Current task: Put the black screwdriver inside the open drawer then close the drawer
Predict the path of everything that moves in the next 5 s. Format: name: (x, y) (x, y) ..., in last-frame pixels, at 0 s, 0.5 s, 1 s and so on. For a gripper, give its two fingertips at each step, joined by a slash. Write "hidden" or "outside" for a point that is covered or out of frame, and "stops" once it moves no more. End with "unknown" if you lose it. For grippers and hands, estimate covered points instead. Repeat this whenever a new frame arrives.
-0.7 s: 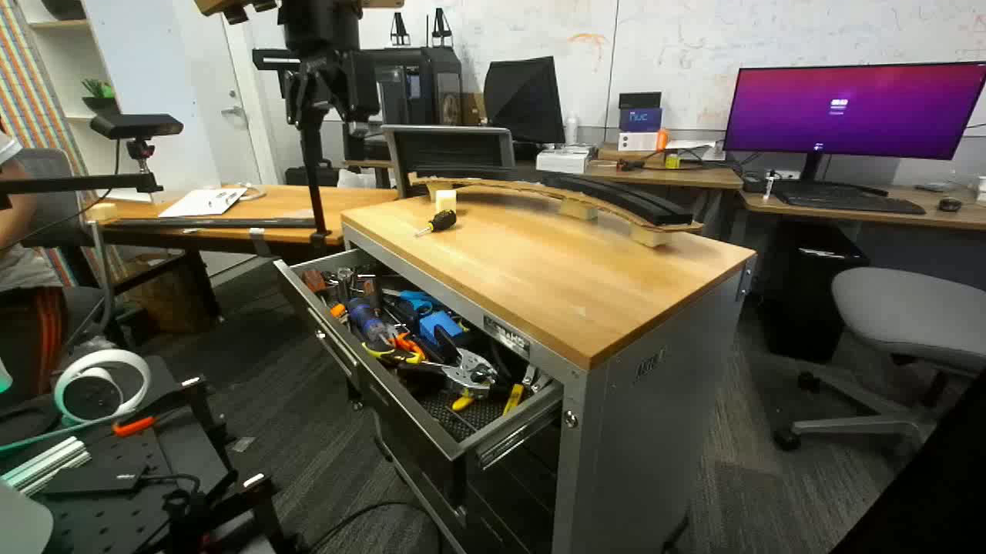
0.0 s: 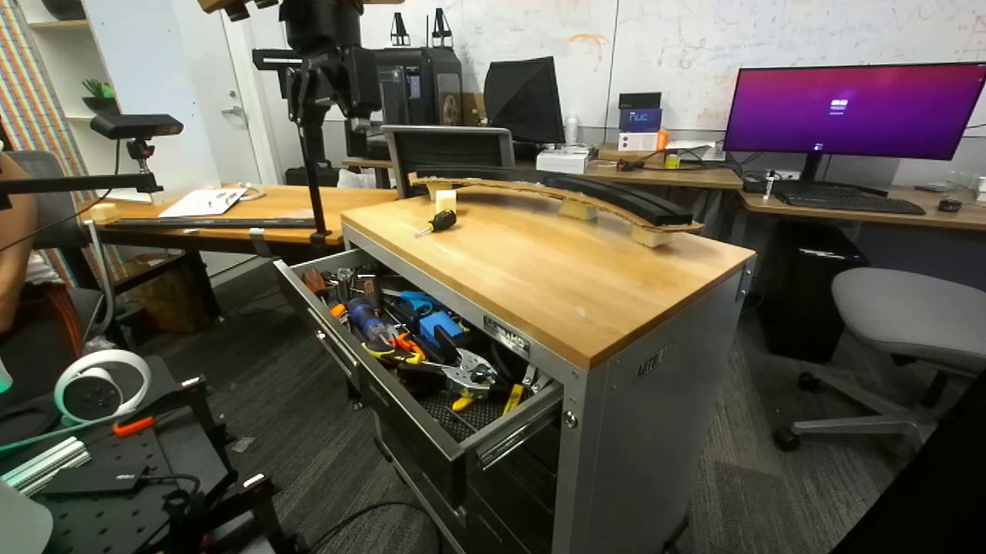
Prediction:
black screwdriver: (439, 223) (439, 223) (439, 223) (439, 223) (439, 223) (439, 223) (439, 223) (439, 223) (417, 230) (394, 237) (377, 242)
gripper: (359, 157)/(318, 161) (359, 157)/(318, 161) (357, 162)/(317, 165) (355, 168)/(315, 171) (368, 172)/(328, 173) (428, 194)/(387, 187) (469, 222)/(432, 214) (461, 225)/(428, 211) (460, 227)/(444, 221) (427, 237)/(411, 231) (397, 251)/(374, 246)

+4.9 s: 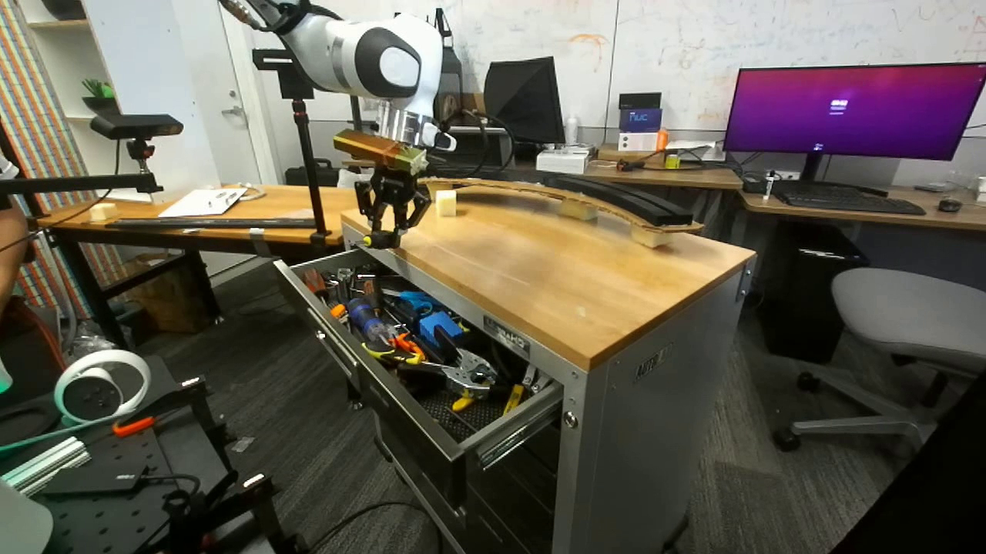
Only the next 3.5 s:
metal tool drawer: (417, 351) (417, 351) (417, 351) (418, 351) (426, 347) (434, 344) (447, 339) (448, 339)
gripper: (396, 248)/(378, 243) (402, 261)/(363, 251) (397, 289)/(364, 273) (345, 365)/(332, 336) (365, 377)/(357, 363) (401, 356)/(399, 355) (448, 346)/(446, 345) (454, 345)/(450, 344)

